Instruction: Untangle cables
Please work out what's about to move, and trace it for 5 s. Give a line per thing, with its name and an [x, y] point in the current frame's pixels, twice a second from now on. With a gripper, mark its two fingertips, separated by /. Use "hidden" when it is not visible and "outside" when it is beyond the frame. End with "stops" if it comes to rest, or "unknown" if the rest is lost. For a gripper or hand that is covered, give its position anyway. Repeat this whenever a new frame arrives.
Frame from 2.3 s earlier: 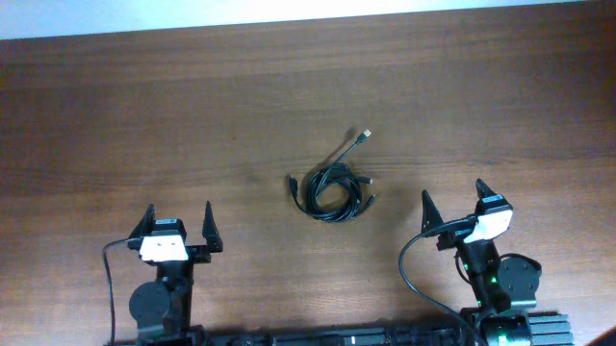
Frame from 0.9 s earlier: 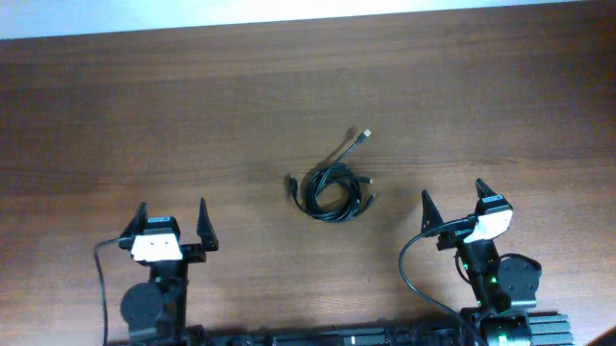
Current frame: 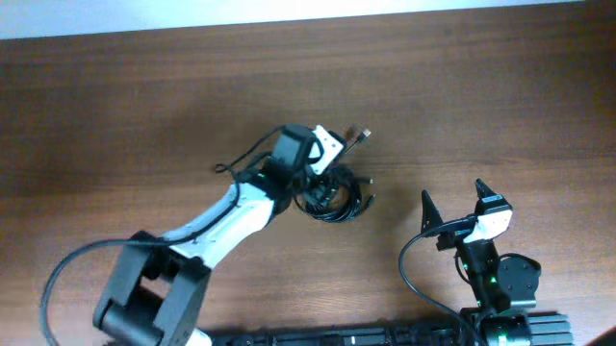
black cable (short): [333, 190] [330, 186] [306, 168] [306, 168] [275, 145] [311, 157] [323, 163] [314, 125] [320, 149] [325, 173] [324, 158]
black cable with silver USB plug: [331, 192] [329, 189] [307, 171] [307, 171] [277, 149] [310, 162] [321, 168] [312, 131] [318, 153] [323, 175] [322, 160]
black cable with small plugs: [334, 194] [332, 191] [310, 172] [310, 172] [280, 150] [312, 164] [322, 170] [314, 133] [320, 154] [326, 176] [324, 164]
robot's left gripper: [307, 160]/[336, 183] [317, 179]/[318, 180] [270, 167]/[300, 155] [284, 179]/[303, 174] [268, 172]/[272, 171] [287, 157]/[289, 157] [297, 160]/[298, 160] [289, 129]/[290, 129] [292, 146]/[293, 147] [309, 165]/[309, 165] [298, 136]/[298, 136]
robot's right gripper: [426, 192]/[474, 181] [426, 192]/[474, 181] [426, 192]/[474, 181] [426, 192]/[474, 181] [426, 192]/[474, 181] [425, 192]/[473, 181] [406, 186]/[437, 171] [333, 136]/[348, 152] [344, 132]/[344, 132] [350, 126]/[354, 132] [318, 152]/[318, 152]

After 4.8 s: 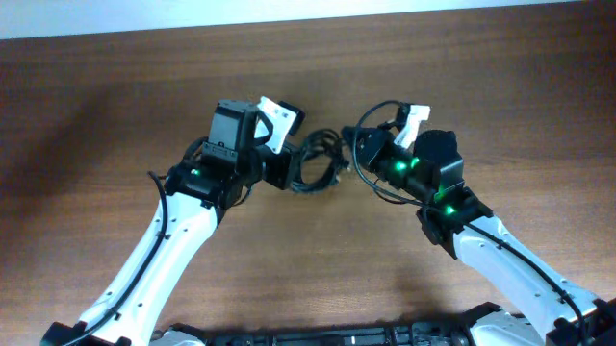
black cable (short): [319, 160] [331, 157] [291, 140] [326, 156] [307, 169] [300, 173] [308, 160] [335, 156] [350, 154] [292, 149] [297, 151]
black cable with silver USB plug: [317, 161] [330, 157] [288, 138] [318, 152] [302, 168] [295, 173] [305, 156] [322, 151] [346, 151] [291, 150] [296, 151]
black cable with small plugs: [320, 162] [331, 165] [294, 150] [335, 167] [314, 178] [308, 181] [316, 170] [352, 163] [358, 161] [311, 147] [316, 149]
robot's left gripper: [301, 155]/[301, 155] [333, 144]/[333, 144] [262, 114]/[262, 114] [260, 117]/[260, 117] [280, 148]/[281, 148] [252, 183]/[281, 172] [300, 155]/[300, 155] [268, 136]/[268, 136] [344, 142]/[344, 142] [241, 162]/[266, 129] [270, 174]/[286, 157]
robot's right gripper: [344, 130]/[344, 130] [324, 147]/[334, 152] [321, 168]/[346, 179] [387, 168]/[387, 168] [366, 169]/[386, 178] [365, 169]/[387, 179] [346, 188]/[371, 199] [387, 158]/[387, 158] [366, 167]/[367, 167] [369, 190]/[389, 195] [370, 197]/[391, 203]

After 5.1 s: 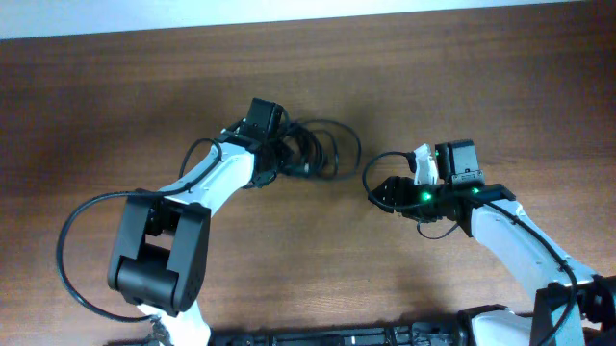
black cable (short): [298, 151] [287, 154] [274, 122] [275, 111] [276, 99] [265, 104] [246, 108] [287, 150] [315, 169] [317, 154] [312, 145]
black cable with silver USB plug: [297, 151] [289, 157] [282, 130] [285, 118] [288, 107] [279, 116] [265, 125] [303, 164] [328, 181] [330, 163] [321, 150]
black cable with small plugs: [317, 150] [305, 163] [301, 137] [304, 126] [307, 115] [316, 128] [322, 139] [336, 171] [346, 186] [345, 171] [334, 154]
robot's left gripper: [275, 167]/[281, 161] [266, 138]/[267, 137] [259, 117]/[259, 116] [264, 119]/[264, 117] [266, 89]/[266, 88] [287, 97]/[287, 96] [229, 91]/[230, 89] [268, 196]/[291, 184] [300, 173]/[318, 173] [305, 140]/[305, 140] [319, 146]/[319, 146]
robot's right gripper: [370, 197]/[391, 203] [327, 215]/[345, 214] [296, 191]/[323, 202] [303, 169]/[303, 169] [295, 157]/[309, 187] [318, 152]/[317, 165] [374, 172]/[374, 172] [393, 176]/[418, 185] [394, 180]/[419, 190] [357, 176]/[375, 181] [324, 146]/[336, 154]

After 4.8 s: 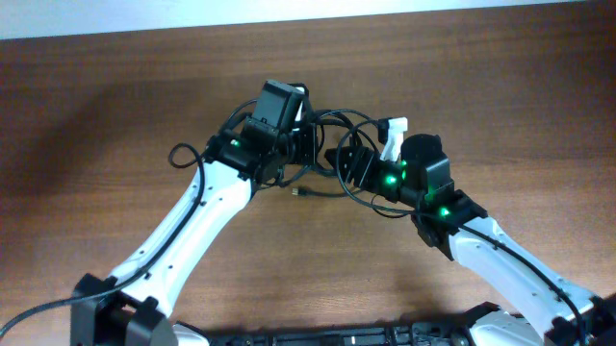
black cable (short): [316, 146] [304, 142] [291, 137] [288, 139] [321, 171] [330, 175] [342, 167] [329, 150] [308, 137] [308, 137] [281, 94]
black cable with silver USB plug: [325, 151] [310, 147] [293, 144] [283, 148] [304, 186] [308, 193] [311, 202] [301, 192] [276, 185] [277, 185] [282, 168]
black cable with small plugs: [339, 157] [323, 149] [306, 140] [295, 142] [315, 189] [319, 199] [324, 207] [319, 195] [297, 189] [297, 189] [300, 174]
robot's left gripper: [304, 140]/[305, 140] [295, 136]/[295, 136] [216, 128]/[216, 128] [283, 129]/[283, 129] [284, 138]/[311, 143] [295, 159]/[324, 164] [314, 164]/[326, 168] [315, 133]/[317, 134] [239, 153]/[262, 146] [270, 187]/[291, 193] [288, 131]/[288, 131]
robot's right gripper: [328, 157]/[342, 162] [334, 149]/[334, 149] [374, 135]/[374, 135] [343, 156]/[352, 159] [364, 162]/[377, 168] [357, 127]/[374, 132] [395, 158]/[410, 170] [344, 195]/[363, 197] [345, 193]/[364, 196] [348, 191]/[368, 193] [330, 190]/[350, 189]

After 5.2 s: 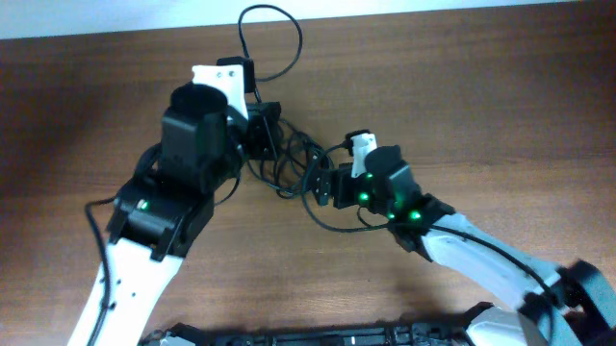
black cable (short): [270, 77] [252, 74] [233, 76] [170, 75] [40, 106] [40, 95] stops
black cable with silver USB plug: [284, 161] [281, 157] [281, 166] [303, 168] [357, 173] [357, 173] [357, 173] [357, 173] [356, 160] [348, 99] [320, 100]
black cable with small plugs: [301, 167] [295, 164] [294, 171] [314, 174] [369, 183] [369, 183] [369, 183] [369, 183] [367, 168] [357, 98] [327, 104]
robot's left gripper: [278, 107]/[278, 107] [249, 94]/[249, 94] [295, 102]/[295, 102] [178, 94]/[178, 94] [80, 77]/[80, 77] [77, 114]/[102, 89] [189, 75]/[222, 57] [339, 176]/[369, 185] [358, 173]/[369, 177] [332, 83]/[332, 83] [343, 94]/[343, 94]
robot's right gripper: [308, 175]/[339, 169] [332, 153]/[337, 153] [282, 162]/[301, 166] [331, 162]/[356, 172] [372, 169]/[407, 175] [367, 167]/[406, 174] [372, 166]/[413, 173] [429, 180]/[470, 201] [429, 191]/[471, 212] [390, 181]/[427, 198] [370, 125]/[400, 132]

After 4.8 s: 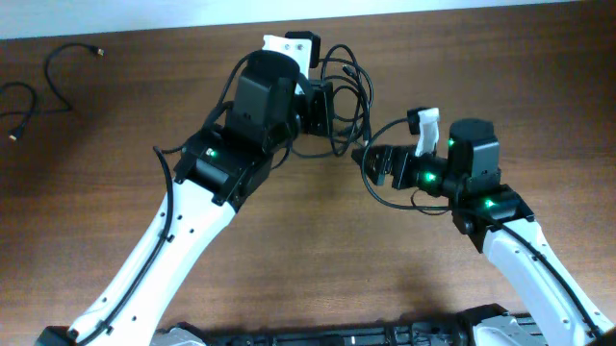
black cable with silver USB plug: [340, 104] [290, 95] [300, 109] [332, 135] [335, 138] [273, 112] [200, 88] [153, 87] [154, 97] [149, 102] [149, 102]
black cable with small plugs: [347, 103] [296, 106] [318, 132] [344, 157] [358, 165] [405, 167] [451, 174] [434, 173] [347, 152] [348, 183] [349, 183]
robot's left gripper: [329, 87]/[329, 87] [349, 84]/[349, 84] [300, 75]/[300, 75] [333, 115]/[333, 115] [335, 114]/[335, 114] [353, 123]/[353, 123] [114, 29]/[114, 29] [92, 79]/[92, 79] [98, 81]/[130, 46] [269, 120]/[317, 127] [311, 223]/[337, 210]
robot's right gripper: [355, 154]/[381, 152] [413, 136]/[445, 160] [372, 156]/[381, 143] [359, 139]/[368, 134] [386, 142]/[408, 151] [386, 133]/[386, 133] [511, 213]/[511, 213] [512, 217]/[512, 217] [360, 173]/[360, 173] [419, 182]/[453, 203] [418, 188]/[453, 207]

